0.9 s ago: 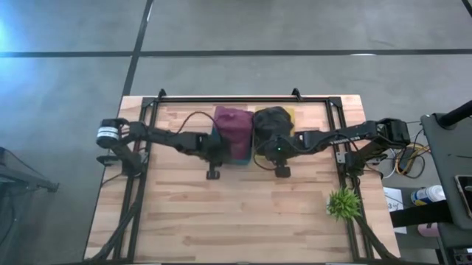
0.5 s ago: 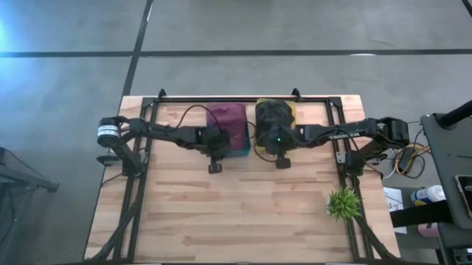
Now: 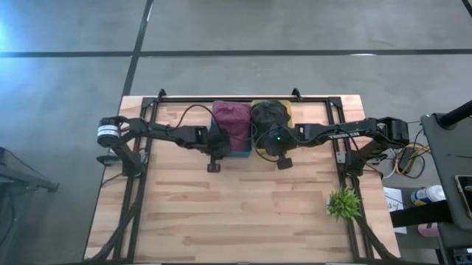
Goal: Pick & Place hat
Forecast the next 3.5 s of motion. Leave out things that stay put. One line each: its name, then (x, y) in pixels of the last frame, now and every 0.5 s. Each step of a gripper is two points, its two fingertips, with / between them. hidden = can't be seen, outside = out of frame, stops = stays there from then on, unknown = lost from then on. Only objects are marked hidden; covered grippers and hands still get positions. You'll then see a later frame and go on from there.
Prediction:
robot's left gripper: (226, 154)/(226, 155) (230, 146)/(230, 151) (236, 134)/(237, 140) (220, 138)/(221, 143) (199, 147)/(198, 151) (177, 165)/(173, 170) (176, 168)/(172, 172) (179, 170)/(175, 174)
robot's right gripper: (267, 151)/(267, 150) (269, 149)/(267, 142) (275, 152)/(277, 143) (296, 164)/(294, 156) (299, 164)/(297, 158) (304, 169)/(299, 160) (302, 172)/(298, 164) (298, 175)/(295, 167)

